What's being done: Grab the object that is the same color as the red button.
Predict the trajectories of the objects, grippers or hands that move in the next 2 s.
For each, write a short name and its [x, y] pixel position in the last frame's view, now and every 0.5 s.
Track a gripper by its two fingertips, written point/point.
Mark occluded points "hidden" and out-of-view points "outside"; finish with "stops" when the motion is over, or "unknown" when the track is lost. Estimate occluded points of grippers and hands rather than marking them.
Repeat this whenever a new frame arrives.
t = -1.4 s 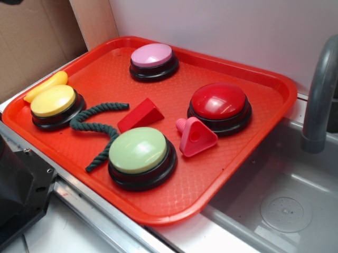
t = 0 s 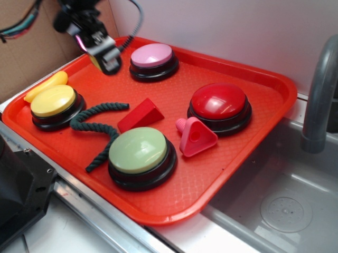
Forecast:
red wedge block: [141, 116] [141, 116] [141, 116] [135, 114] [123, 87]
robot's right gripper: [96, 54]/[115, 69] [124, 86]/[143, 105] [138, 102]/[155, 123] [145, 107]/[160, 123] [130, 88]/[148, 99]

